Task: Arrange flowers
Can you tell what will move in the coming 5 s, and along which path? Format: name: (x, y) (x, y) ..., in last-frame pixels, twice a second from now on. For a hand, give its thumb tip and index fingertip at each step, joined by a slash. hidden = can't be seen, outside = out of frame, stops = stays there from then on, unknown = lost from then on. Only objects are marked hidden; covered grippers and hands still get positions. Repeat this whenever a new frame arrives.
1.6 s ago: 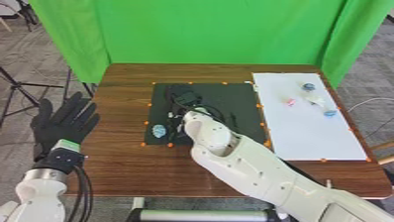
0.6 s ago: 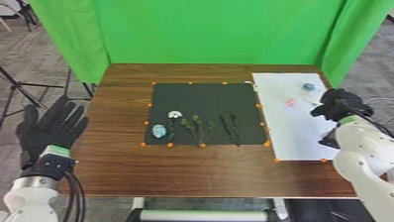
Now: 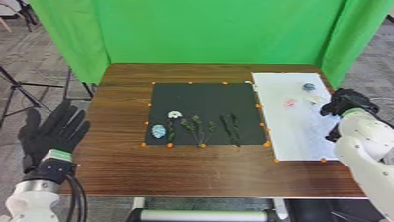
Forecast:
small light blue flower: hidden hidden hidden hidden hidden (212, 99) (194, 108) hidden (193, 118) stops
left hand: (33, 109)/(68, 101) (33, 111)/(68, 102) (34, 113)/(69, 104) (28, 112)/(65, 102) (23, 111)/(60, 101) (30, 111)/(66, 102) (37, 110)/(72, 102) (38, 110)/(73, 103) (35, 110)/(70, 102) (34, 110)/(70, 103) (31, 113)/(66, 105)
right hand: (322, 113)/(328, 107) (324, 118)/(326, 111) (326, 123)/(325, 116) (307, 115)/(307, 108) (288, 107)/(288, 101) (214, 101)/(212, 95) (195, 113)/(191, 107) (195, 117)/(189, 111) (195, 118)/(188, 112) (196, 117)/(185, 110) (209, 103)/(207, 97)

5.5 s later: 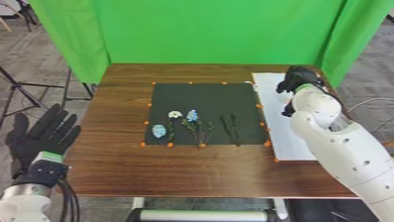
pink flower: (290, 102) (290, 102) hidden (288, 111) (278, 99) (243, 104) (209, 108) (207, 114) (205, 120) stops
left hand: (20, 113)/(58, 105) (22, 114)/(59, 104) (23, 114)/(60, 104) (25, 114)/(61, 105) (26, 115)/(62, 105) (29, 112)/(65, 103) (33, 110)/(67, 101) (35, 108)/(68, 100) (37, 107)/(69, 99) (36, 107)/(68, 99) (28, 111)/(64, 102)
right hand: (278, 91)/(281, 84) (287, 99)/(290, 92) (288, 110)/(288, 102) (291, 114)/(289, 107) (281, 105)/(280, 97) (247, 109)/(246, 101) (214, 113)/(211, 104) (212, 118)/(209, 109) (210, 123)/(207, 114) (217, 112)/(215, 100) (283, 97)/(289, 87)

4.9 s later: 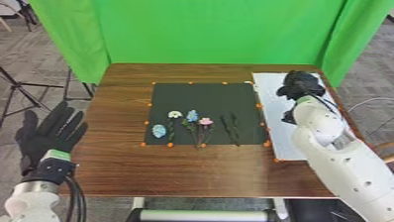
large white flower: hidden (315, 100) (312, 104) (273, 93) (231, 99) (231, 106) (228, 110) (230, 115) stops
left hand: (29, 111)/(65, 102) (25, 112)/(62, 103) (26, 112)/(63, 103) (24, 113)/(61, 104) (30, 113)/(66, 104) (30, 112)/(65, 104) (26, 112)/(60, 101) (26, 112)/(59, 102) (26, 113)/(62, 102) (34, 111)/(69, 101) (39, 106)/(73, 96)
right hand: (278, 94)/(285, 84) (303, 109)/(307, 102) (311, 110)/(312, 101) (275, 98)/(276, 87) (235, 105)/(232, 93) (235, 110)/(232, 98) (233, 112)/(230, 101) (235, 107)/(232, 94) (267, 92)/(273, 78) (295, 87)/(302, 76) (303, 94)/(306, 84)

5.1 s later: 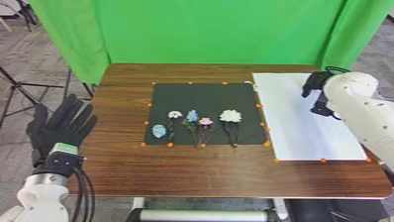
dark gray-blue flower: hidden (308, 99) (305, 96) (285, 101) (255, 123) (245, 131) (239, 129) stops
left hand: (40, 105)/(73, 95) (41, 104)/(75, 95) (42, 105)/(75, 95) (39, 106)/(72, 97) (38, 106)/(70, 97) (38, 105)/(70, 96) (35, 107)/(68, 99) (29, 99)/(64, 89) (20, 92)/(57, 82) (13, 89)/(52, 79) (10, 90)/(50, 79)
right hand: (304, 96)/(306, 86) (309, 101)/(309, 92) (307, 101)/(307, 92) (288, 106)/(287, 96) (261, 126)/(259, 115) (251, 133)/(248, 123) (249, 133)/(246, 120) (276, 91)/(274, 74) (291, 72)/(290, 51) (295, 72)/(296, 49) (297, 73)/(300, 50)

